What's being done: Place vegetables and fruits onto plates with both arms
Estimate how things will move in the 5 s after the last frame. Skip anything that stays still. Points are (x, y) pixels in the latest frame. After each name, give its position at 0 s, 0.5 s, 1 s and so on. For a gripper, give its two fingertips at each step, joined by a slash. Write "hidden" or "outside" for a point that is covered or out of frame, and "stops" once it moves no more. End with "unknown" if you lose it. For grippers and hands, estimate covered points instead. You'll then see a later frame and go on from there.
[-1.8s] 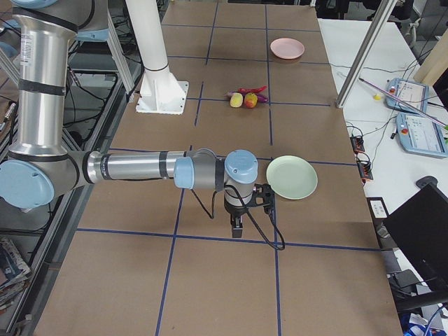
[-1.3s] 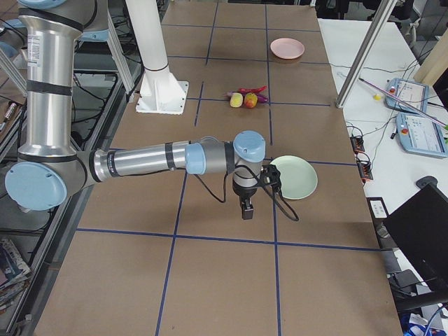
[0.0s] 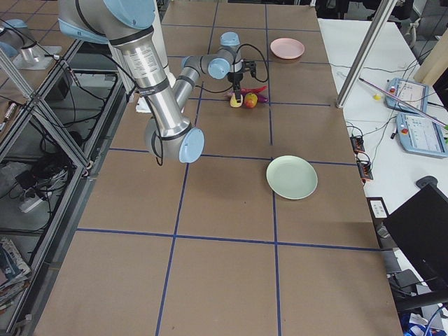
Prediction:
yellow peach: (237, 100) (237, 100) (237, 100) (237, 99) (241, 97) (248, 96) (262, 105) (277, 153) (281, 176) (281, 180) (280, 181)
robot's right gripper: (237, 91)/(238, 102) (234, 90)/(234, 100) (235, 93)/(235, 102) (236, 95)/(237, 103) (235, 86)/(235, 93) (242, 83)/(243, 91) (268, 108)/(272, 117) (279, 149)/(286, 160) (279, 172)/(286, 184) (283, 162)/(289, 178) (282, 130)/(287, 146)

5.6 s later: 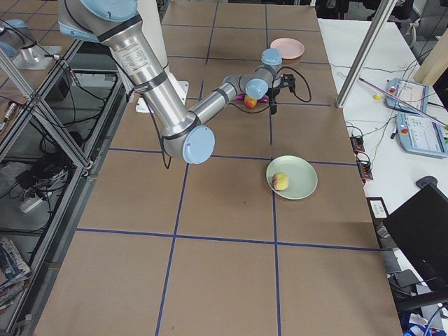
red-yellow pomegranate: (251, 101) (251, 101) (251, 101) (258, 100) (268, 100) (290, 130) (287, 144) (282, 157) (279, 165) hidden hidden
robot's left gripper: outside/(249, 0) outside/(248, 1) outside/(248, 2) outside/(248, 2) outside/(248, 2) outside/(248, 2) outside/(248, 3) outside/(248, 3) outside/(249, 2) outside/(253, 3) (267, 0)/(263, 6)
robot's right gripper: (263, 90)/(264, 103) (252, 87)/(252, 97) (249, 93)/(250, 103) (249, 95)/(250, 102) (268, 97)/(271, 106) (286, 124)/(293, 135) (285, 149)/(292, 160) (279, 158)/(286, 170) (281, 143)/(288, 158) (283, 135)/(290, 151) (268, 177)/(276, 198)

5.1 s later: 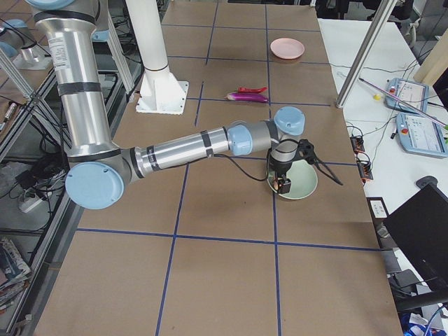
purple eggplant: (247, 97) (247, 97) (247, 97) (247, 97) (247, 97) (247, 97) (248, 97) (254, 91) (265, 78) (277, 62) (289, 43)
robot's left gripper: (268, 1)/(264, 7) (265, 30)/(262, 35) (252, 62)/(252, 69) (249, 86)/(250, 94) (248, 94)/(248, 102) (249, 93)/(250, 101) (250, 92)/(251, 99) (248, 94)/(249, 100) (253, 91)/(254, 94) (279, 59)/(279, 61) (290, 41)/(290, 43)
robot's right gripper: (265, 182)/(273, 203) (245, 202)/(249, 225) (241, 206)/(243, 229) stops

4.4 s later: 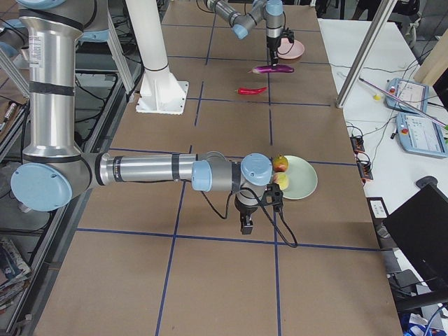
purple eggplant: (273, 69) (287, 46) stops
red chili pepper: (252, 90) (252, 90) (252, 90) (252, 90) (252, 90) (252, 90) (254, 89) (256, 87) (274, 68) (287, 52) (289, 48)
robot's left gripper: (271, 70)/(272, 72) (289, 42)/(289, 44) (287, 44)/(287, 47) (287, 39)/(286, 47) (274, 47)/(275, 56) (251, 75)/(252, 84) (241, 86)/(243, 96) (243, 91)/(243, 95) (260, 75)/(261, 79) (278, 48)/(278, 51) (280, 46)/(279, 49)

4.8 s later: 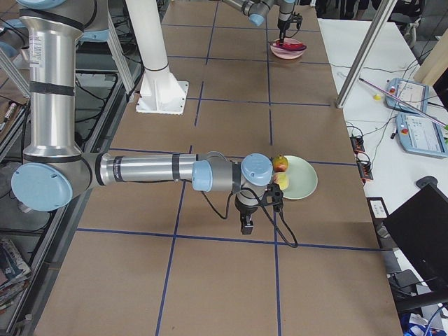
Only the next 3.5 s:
robot's left gripper: (279, 44)/(279, 48) (280, 46)/(279, 50) (282, 31)/(280, 38) (280, 4)/(276, 10) outside outside stops

